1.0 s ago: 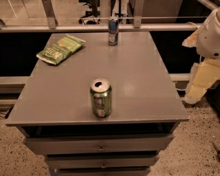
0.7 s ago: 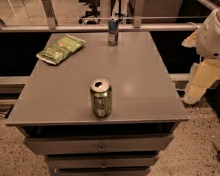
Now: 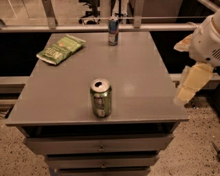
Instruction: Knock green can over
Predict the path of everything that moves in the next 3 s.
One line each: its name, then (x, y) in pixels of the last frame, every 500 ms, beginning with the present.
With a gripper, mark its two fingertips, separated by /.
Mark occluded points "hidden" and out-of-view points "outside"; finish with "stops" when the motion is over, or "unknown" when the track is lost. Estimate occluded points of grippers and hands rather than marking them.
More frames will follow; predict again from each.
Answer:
green can: (101, 98) (101, 98) (101, 98) (100, 97) (98, 96) (90, 87) (82, 82)
robot gripper: (178, 103)/(175, 48) (145, 108)/(147, 59) (119, 109)/(125, 64) (106, 108)/(113, 64) (95, 103)/(104, 61) (81, 85)/(95, 46) (74, 74)/(91, 39)

